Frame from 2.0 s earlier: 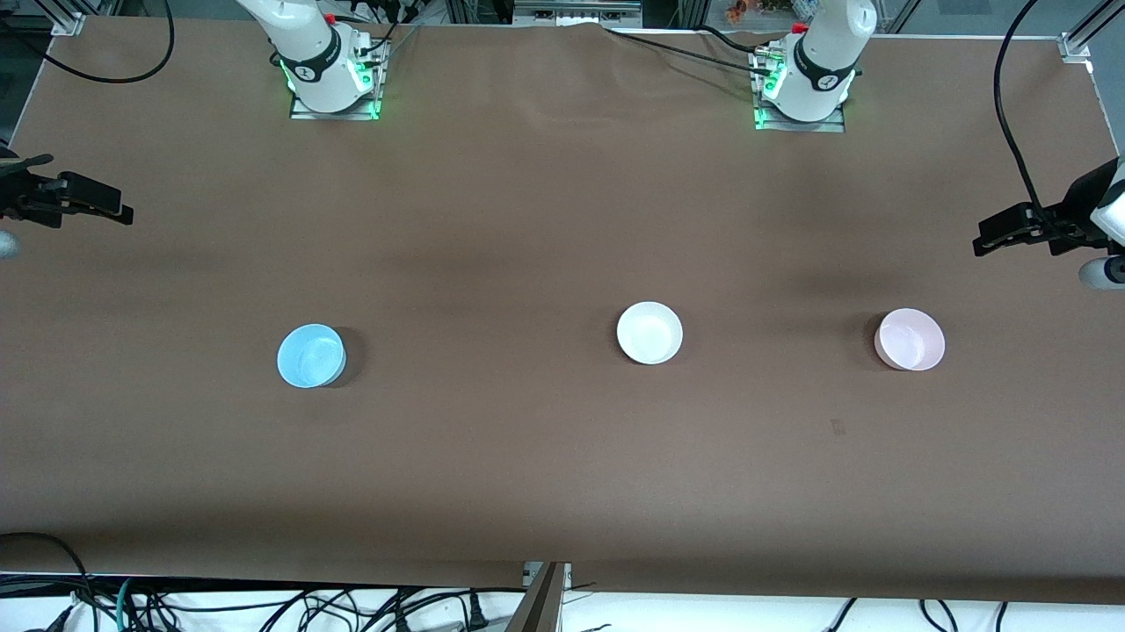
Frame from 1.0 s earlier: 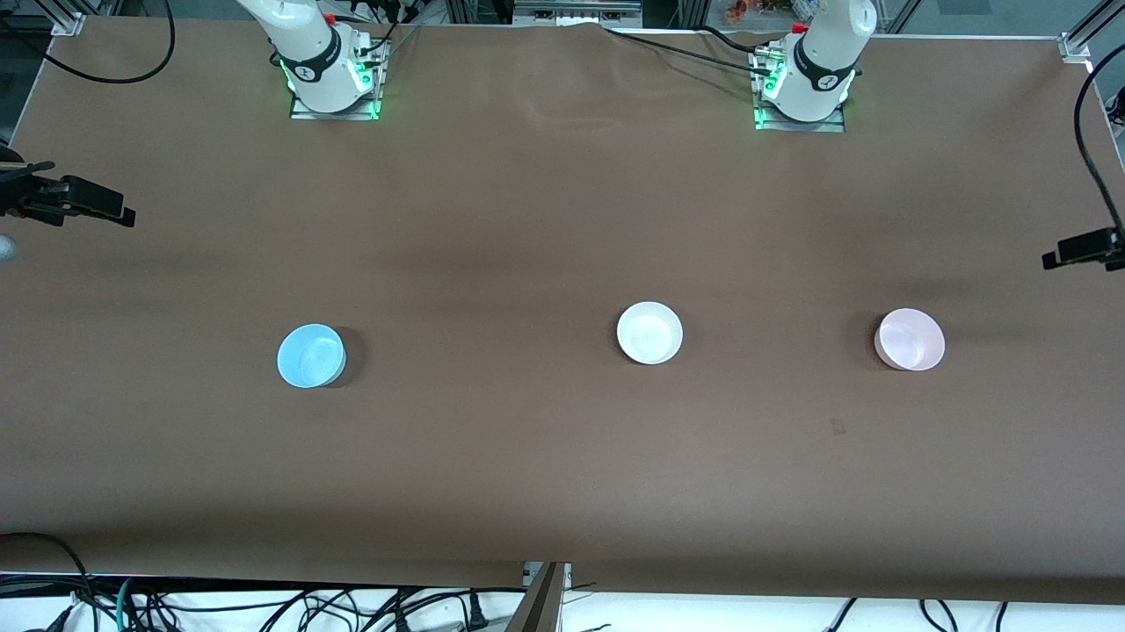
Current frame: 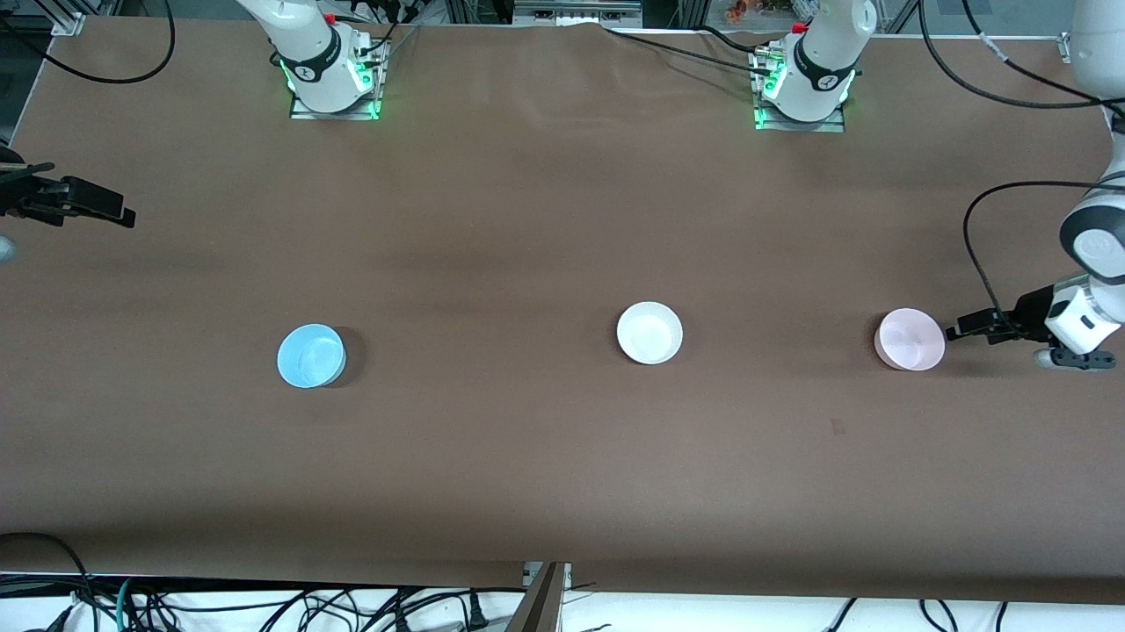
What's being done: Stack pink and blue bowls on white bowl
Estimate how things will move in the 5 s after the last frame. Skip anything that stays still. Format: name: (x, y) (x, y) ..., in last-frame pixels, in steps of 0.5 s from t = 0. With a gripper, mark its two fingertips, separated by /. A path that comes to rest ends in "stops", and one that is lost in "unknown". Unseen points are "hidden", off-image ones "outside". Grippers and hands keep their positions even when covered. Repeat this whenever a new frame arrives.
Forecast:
pink bowl: (909, 339) (909, 339) (900, 342) (889, 347) (852, 346) (770, 336) (689, 326) (665, 324) (661, 325) stops
robot's left gripper: (950, 337)/(988, 340) (930, 337)/(962, 339) (926, 337)/(938, 338) (929, 340)/(931, 340) (862, 361)/(864, 361) (756, 347)/(758, 347) (695, 326)/(697, 326) (688, 327)/(689, 327) (678, 325)/(680, 325) (682, 328)/(683, 328) (671, 329)/(690, 329)

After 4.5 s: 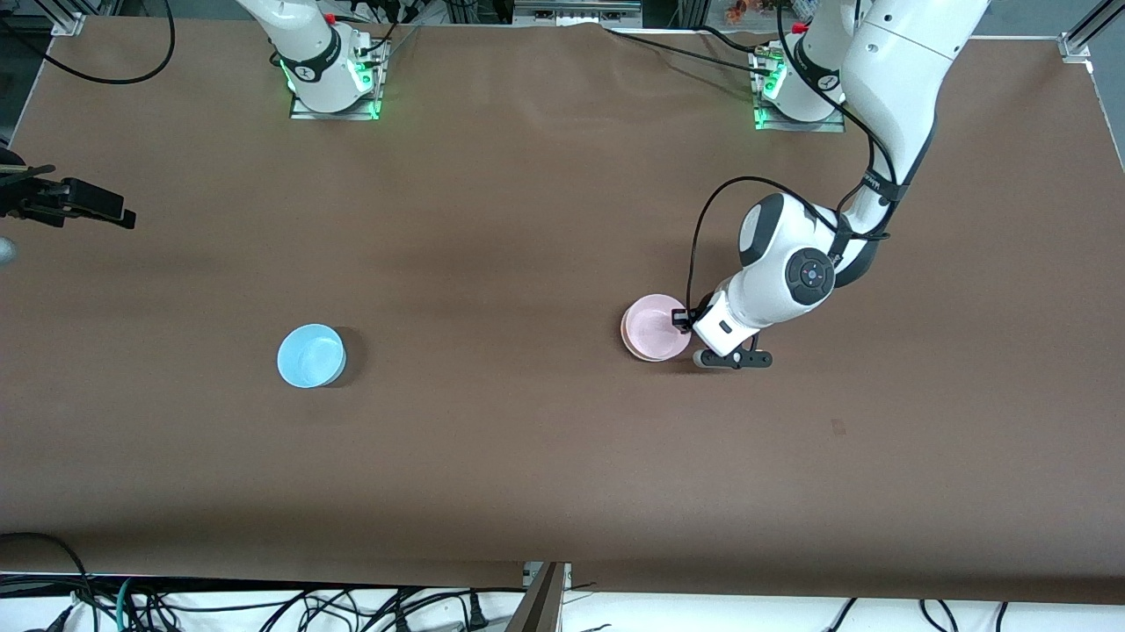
robot's left gripper: (682, 328)/(683, 328) (671, 329)/(690, 329) (689, 335)/(734, 331) (839, 346)/(891, 332) (980, 324)/(1038, 305) (1004, 265)/(1070, 253) (991, 261)/(1061, 255) stops
robot's right gripper: (65, 220)/(130, 222) (65, 220)/(130, 222) (67, 227)/(132, 229) (122, 293)/(184, 292) (186, 373)/(239, 373) (218, 393)/(266, 393) (237, 394)/(282, 394) (243, 386)/(288, 385) (252, 371)/(296, 370) (258, 364)/(300, 363) (260, 363)/(299, 362)

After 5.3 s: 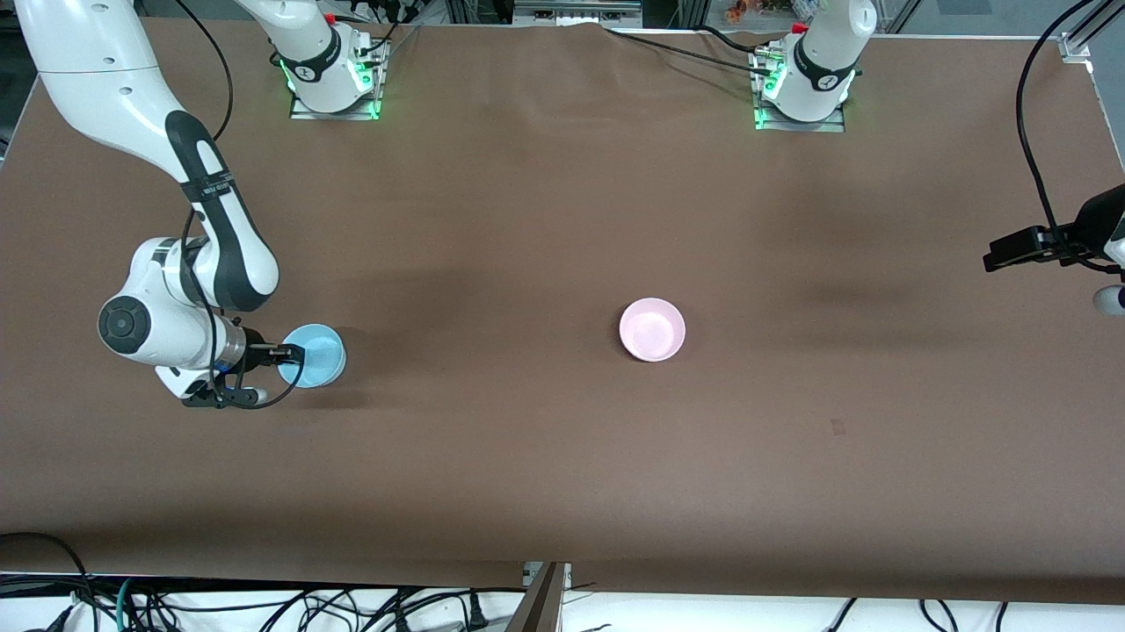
blue bowl: (311, 356) (311, 356) (311, 356) (305, 357) (325, 359) (430, 342) (523, 341) (603, 339) (651, 332) stops
robot's right gripper: (266, 361)/(298, 360) (271, 359)/(292, 359) (280, 358)/(285, 358) (274, 362)/(275, 362) (283, 360)/(284, 360) (401, 339)/(403, 339) (488, 325)/(490, 325) (579, 337)/(581, 337) (623, 322)/(624, 323) (623, 328)/(625, 329) (631, 320)/(633, 320)

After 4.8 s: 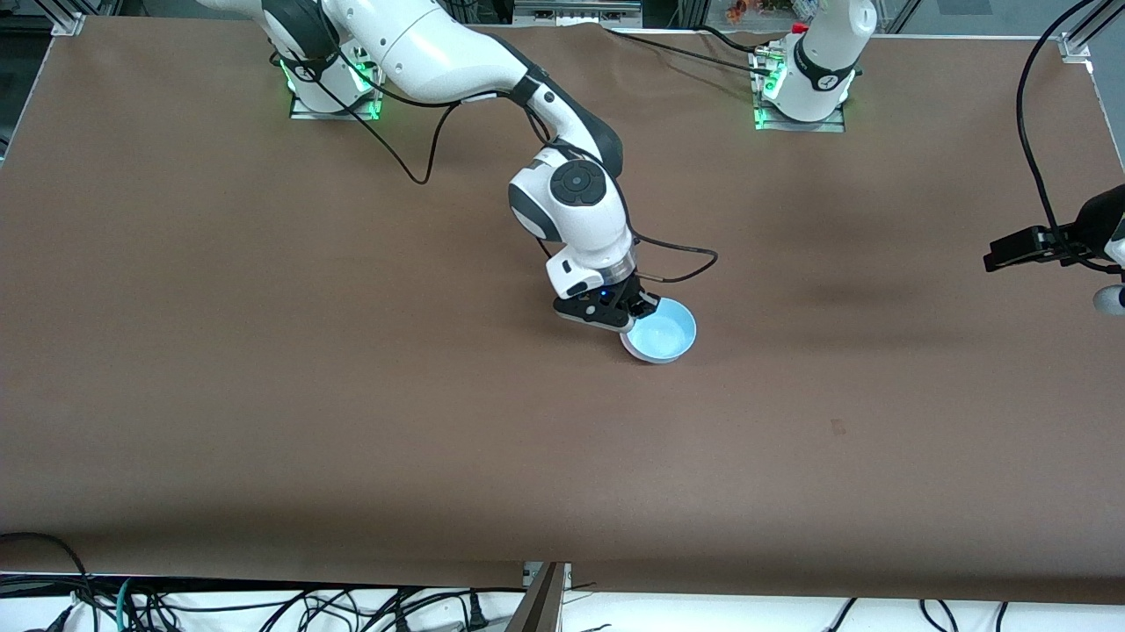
robot's right gripper: (629, 323)/(630, 324) (630, 321)/(631, 321) (621, 327)/(622, 327) (618, 327)/(624, 329) (608, 326)/(629, 332) (556, 344)/(580, 353) (394, 346)/(421, 352) (209, 284)/(259, 291) (84, 249)/(145, 258) (88, 212)/(149, 221) (122, 189)/(179, 200)

